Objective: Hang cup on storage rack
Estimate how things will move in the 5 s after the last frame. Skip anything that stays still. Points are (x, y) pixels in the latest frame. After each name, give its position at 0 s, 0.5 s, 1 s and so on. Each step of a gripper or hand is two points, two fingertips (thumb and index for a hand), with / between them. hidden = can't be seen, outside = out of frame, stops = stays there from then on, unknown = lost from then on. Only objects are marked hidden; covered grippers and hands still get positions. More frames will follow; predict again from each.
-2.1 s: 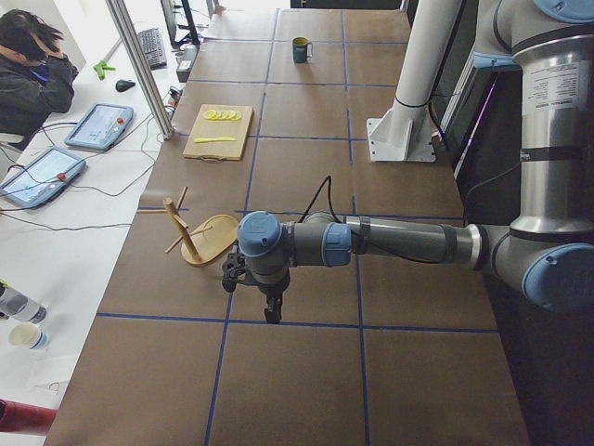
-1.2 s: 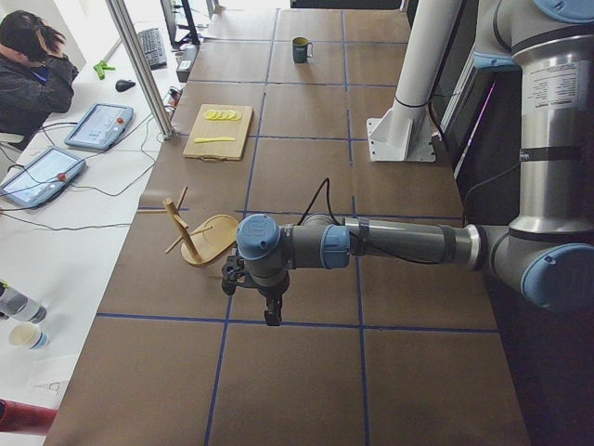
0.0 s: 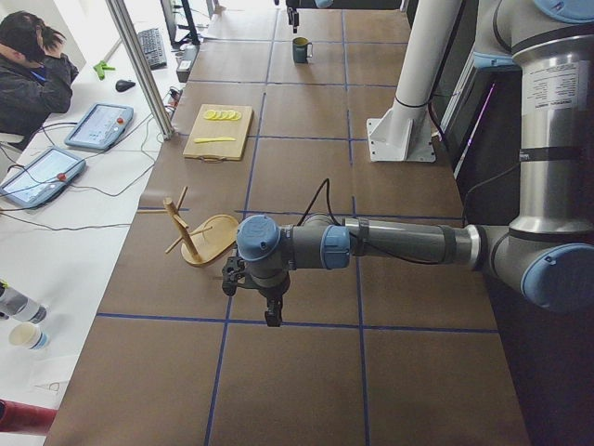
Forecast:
dark teal mug: (301, 50) (301, 50) (301, 50) (299, 51) (299, 50) (298, 49) (290, 51) (289, 69) (292, 98) (294, 118) (296, 127)
hand on the right: (57, 45)/(53, 36) (57, 45)/(53, 36) (57, 44)/(52, 36) (54, 41)/(47, 31) (52, 39)/(45, 29) (51, 38)/(44, 28) (49, 40)/(42, 31) (48, 41)/(41, 33) (48, 42)/(40, 35) (49, 42)/(43, 33) (52, 39)/(49, 29)
robot's right gripper: (294, 31)/(290, 23) (297, 39)/(293, 31) (297, 46)/(292, 38) (296, 49)/(294, 45) (295, 47)/(295, 47) (295, 45)/(294, 44) (287, 47)/(287, 47) (288, 67)/(288, 67) (295, 97)/(295, 97) (297, 120)/(297, 119) (300, 125)/(301, 124)

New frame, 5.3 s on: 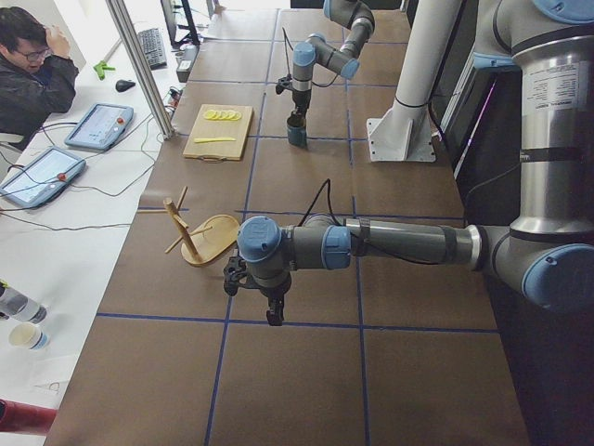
hand on the left: (48, 42)/(47, 31) (39, 44)/(35, 37) (30, 46)/(24, 42) (31, 40)/(36, 34) stops
hand on the right: (54, 37)/(52, 27) (45, 40)/(42, 31) (36, 42)/(33, 35) (38, 36)/(36, 27) stops
robot's left gripper: (280, 320)/(283, 286) (280, 317)/(284, 284) (280, 314)/(283, 281) (271, 301)/(277, 269) (262, 294)/(270, 263) (254, 278)/(264, 248) (250, 226)/(269, 204) (265, 185)/(283, 168) (278, 160)/(296, 147) (297, 148)/(314, 137) (304, 148)/(320, 138)
robot's right gripper: (298, 127)/(302, 121) (287, 106)/(295, 95) (274, 65)/(279, 55) (274, 28)/(273, 20) (297, 8)/(293, 1) (313, 3)/outside stops

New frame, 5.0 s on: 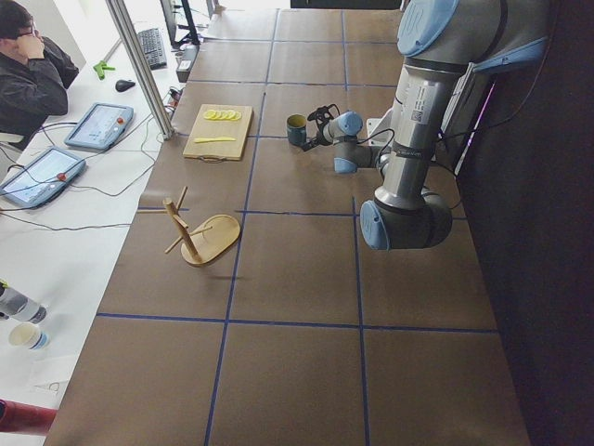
dark teal mug: (297, 131) (297, 131) (297, 131) (296, 130) (296, 130) (296, 127) (284, 120) (268, 112) (249, 112) (228, 114) (209, 116)
robot's left gripper: (304, 148)/(320, 139) (301, 142)/(317, 133) (299, 142)/(314, 133) (295, 141)/(308, 134) (296, 144)/(306, 138) (301, 139)/(304, 137) (297, 129)/(299, 126) (283, 118)/(283, 113) (253, 112)/(250, 107) (232, 100)/(228, 96) (221, 109)/(216, 105)

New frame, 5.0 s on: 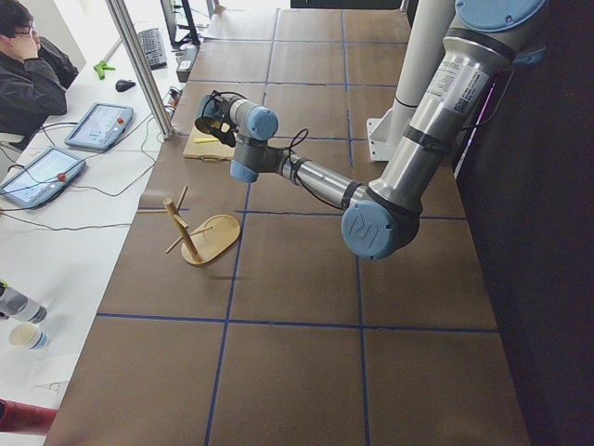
dark teal mug: (209, 115) (204, 134) (198, 153) (195, 168) (194, 179) (190, 193) (187, 197) (184, 197) stops
hand on the left: (23, 38)/(30, 33) (23, 38)/(30, 33) (23, 38)/(30, 33) (23, 38)/(30, 33) (23, 38)/(30, 33) (21, 42)/(28, 38) (38, 51)/(45, 48) (62, 61)/(70, 60) (86, 72)/(94, 71) stops
hand on the right: (35, 39)/(33, 32) (35, 39)/(33, 32) (35, 39)/(33, 32) (35, 39)/(33, 32) (35, 39)/(33, 32) (53, 74)/(55, 77) (66, 81)/(70, 86) (77, 75)/(82, 78) (87, 70)/(94, 71) stops
robot's left gripper: (221, 108)/(216, 104) (220, 129)/(215, 125) (216, 146)/(212, 142) (212, 159)/(207, 156) (210, 172)/(205, 169) (206, 184)/(201, 181) (202, 190)/(196, 187) (208, 194)/(190, 187) (212, 194)/(188, 183) (221, 179)/(198, 166) (230, 194)/(215, 169)

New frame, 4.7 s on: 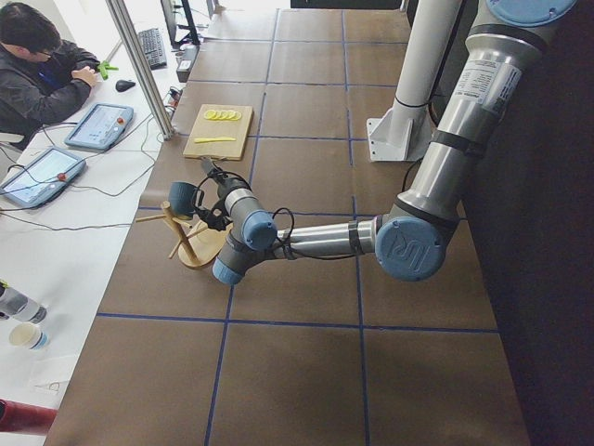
hand on the right: (86, 69)/(94, 70) (85, 69)/(93, 70) (86, 70)/(94, 71) (87, 71)/(95, 72) (87, 72)/(95, 72) (87, 72)/(95, 72) (79, 66)/(85, 65) (63, 53)/(63, 49) (46, 41)/(41, 33) stops
robot's left gripper: (227, 178)/(206, 161) (226, 204)/(216, 176) (209, 222)/(210, 191) (194, 235)/(202, 205) (180, 259)/(195, 231) (181, 265)/(197, 237) (190, 270)/(206, 243) (211, 288)/(226, 261) (237, 319)/(246, 287) (240, 324)/(248, 291) (250, 331)/(257, 297)

